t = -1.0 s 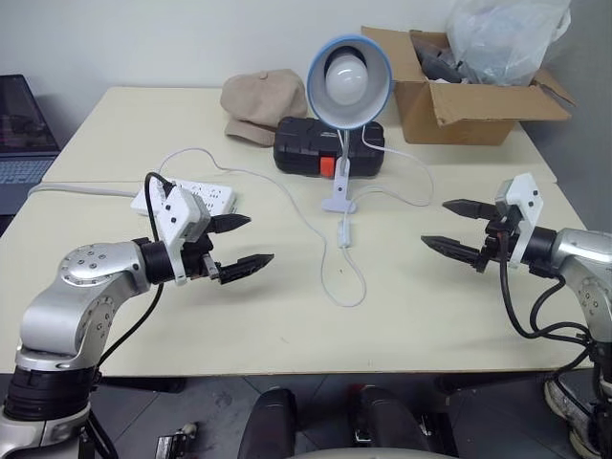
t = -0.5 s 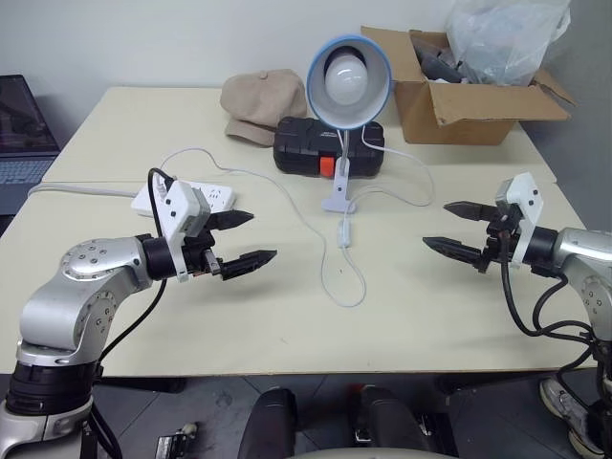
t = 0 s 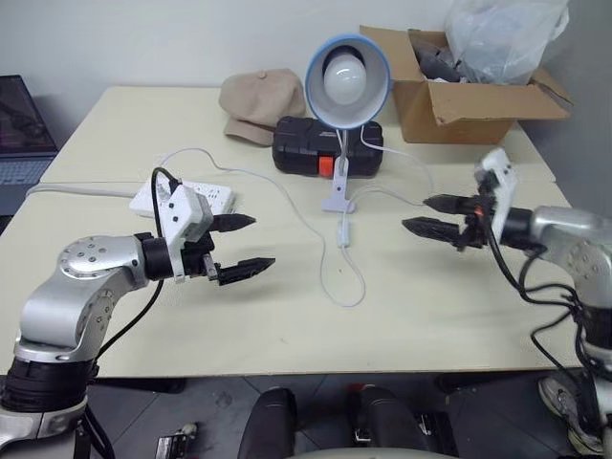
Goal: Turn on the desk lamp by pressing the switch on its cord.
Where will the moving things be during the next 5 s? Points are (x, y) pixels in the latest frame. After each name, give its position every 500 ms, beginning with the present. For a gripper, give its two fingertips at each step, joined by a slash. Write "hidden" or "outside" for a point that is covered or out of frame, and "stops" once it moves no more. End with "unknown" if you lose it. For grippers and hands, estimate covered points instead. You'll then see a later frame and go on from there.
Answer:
white inline cord switch: (343, 233) (343, 233) (340, 233) (337, 233) (337, 233) (340, 233) (348, 230) (352, 224) (347, 215) (340, 206) (340, 205)
left gripper: (256, 220)/(276, 259) (273, 230)/(288, 273) (283, 238)/(295, 282) (285, 238)/(297, 283) (286, 238)/(299, 282) (286, 238)/(299, 282) (285, 233)/(300, 275) (284, 217)/(301, 255) (290, 192)/(307, 225) (311, 195)/(327, 222) (319, 202)/(333, 225)
right gripper: (423, 202)/(402, 222) (354, 214)/(348, 210) (339, 226)/(332, 223) (335, 224)/(327, 221) (331, 224)/(320, 221) (334, 221)/(331, 219) (342, 216)/(339, 214) (348, 209)/(345, 206) (343, 197)/(340, 195) (335, 186)/(333, 184) (335, 183)/(332, 181)

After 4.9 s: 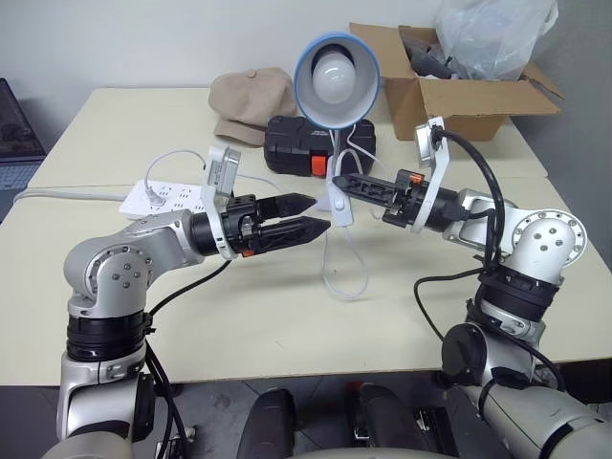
white inline cord switch: (339, 204) (342, 208) (344, 213) (346, 217) (343, 218) (343, 217) (342, 216) (342, 216) (344, 215) (347, 213) (360, 228)
left gripper: (318, 201)/(331, 224) (327, 206)/(339, 228) (336, 212)/(348, 232) (344, 216)/(356, 235) (346, 216)/(358, 231) (350, 218)/(360, 227) (351, 220)/(359, 226) (343, 222)/(352, 232) (332, 224)/(340, 244) (320, 227)/(328, 256) (300, 231)/(312, 273)
right gripper: (335, 183)/(332, 180) (336, 187)/(333, 184) (337, 191)/(335, 188) (338, 195)/(336, 192) (335, 196)/(332, 193) (334, 194)/(331, 191) (333, 193)/(330, 190) (332, 193)/(329, 190) (335, 192)/(332, 189) (338, 191)/(336, 188) (354, 212)/(351, 210)

